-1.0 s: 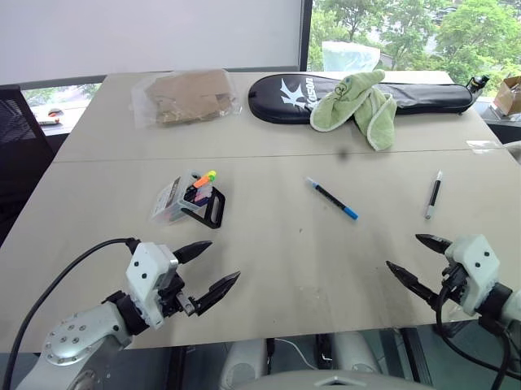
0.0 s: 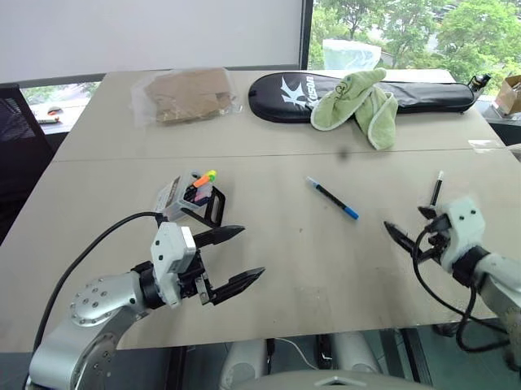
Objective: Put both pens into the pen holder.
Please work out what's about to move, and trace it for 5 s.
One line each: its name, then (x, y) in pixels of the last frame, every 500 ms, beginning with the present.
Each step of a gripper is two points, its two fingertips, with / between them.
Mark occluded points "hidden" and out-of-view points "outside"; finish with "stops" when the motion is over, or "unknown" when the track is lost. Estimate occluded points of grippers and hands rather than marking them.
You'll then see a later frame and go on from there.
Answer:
black pen with grey end: (434, 195) (435, 194) (399, 190) (320, 184) (301, 185) (245, 157) (191, 155) (190, 163) hidden hidden hidden
black pen with blue end: (332, 198) (334, 199) (336, 199) (331, 198) (331, 198) (331, 198) (331, 198) (331, 198) (331, 198) (332, 194) (317, 171)
left gripper: (245, 228)/(265, 268) (266, 208)/(285, 254) (280, 189)/(298, 219) (300, 174)/(311, 177) (295, 165)/(300, 170) (246, 143)/(250, 149) (195, 139)/(199, 146) (211, 150)/(218, 161) (245, 158)/(264, 180) (279, 162)/(303, 183) (312, 136)/(323, 141)
right gripper: (383, 222)/(418, 208) (423, 194)/(449, 195) (394, 194)/(404, 192) (316, 193)/(322, 187) (312, 203)/(319, 192) (320, 221)/(338, 188) (316, 237)/(329, 193) (318, 240)/(329, 199) (327, 219)/(338, 199) (333, 204)/(339, 198) (321, 190)/(326, 185)

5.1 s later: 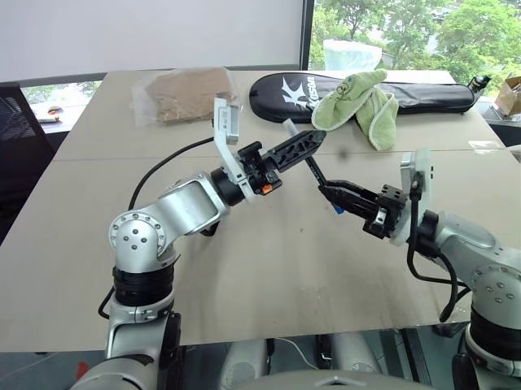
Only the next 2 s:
black pen with blue end: (314, 167) (296, 168) (246, 171) (214, 186) (182, 200)
left gripper: (319, 131)/(326, 132) (300, 138)/(307, 141) (262, 130)/(270, 142) (244, 129)/(254, 154) (225, 128)/(238, 166)
right gripper: (318, 188)/(323, 182) (305, 188)/(320, 175) (314, 203)/(331, 179) (318, 216)/(335, 186) (322, 230)/(339, 193)

